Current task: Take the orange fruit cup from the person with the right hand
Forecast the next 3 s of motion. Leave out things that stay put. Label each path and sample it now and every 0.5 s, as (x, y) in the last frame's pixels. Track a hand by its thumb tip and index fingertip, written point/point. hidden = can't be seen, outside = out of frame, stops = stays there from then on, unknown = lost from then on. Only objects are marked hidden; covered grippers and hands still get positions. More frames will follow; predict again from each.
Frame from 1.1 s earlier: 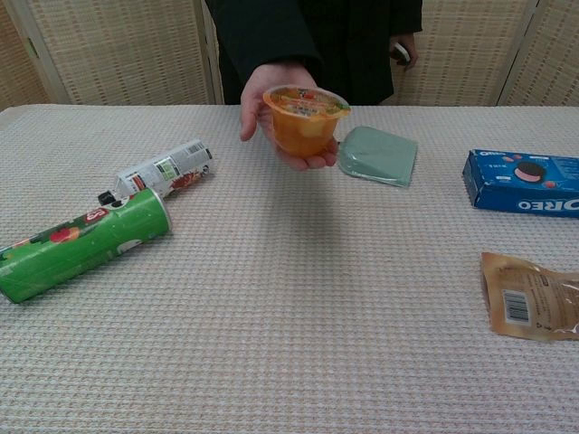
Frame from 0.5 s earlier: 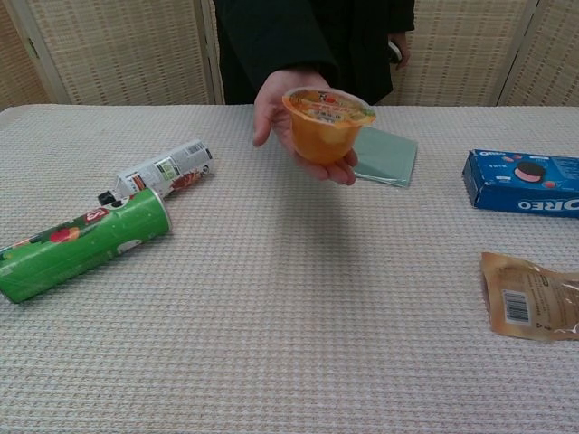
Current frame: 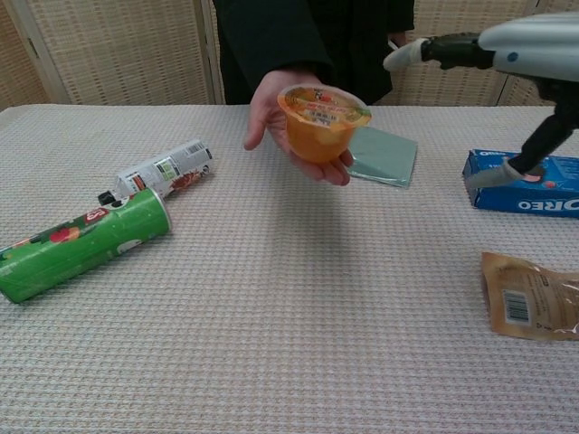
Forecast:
orange fruit cup: (322, 121) (308, 120) (301, 124) (310, 120) (387, 100) (465, 165) (427, 216)
robot hand: (466, 184)/(385, 66) (344, 175)/(268, 72) (302, 167)/(240, 86) (304, 156)/(265, 112) (375, 135)/(342, 92) (452, 193)/(424, 156) (434, 219)/(389, 153)
human hand on the left: (248, 148)/(318, 179) (232, 153)/(305, 179) (225, 160)/(300, 185) (225, 164)/(298, 190) (221, 159)/(297, 185) (220, 153)/(298, 177) (214, 146)/(291, 173)

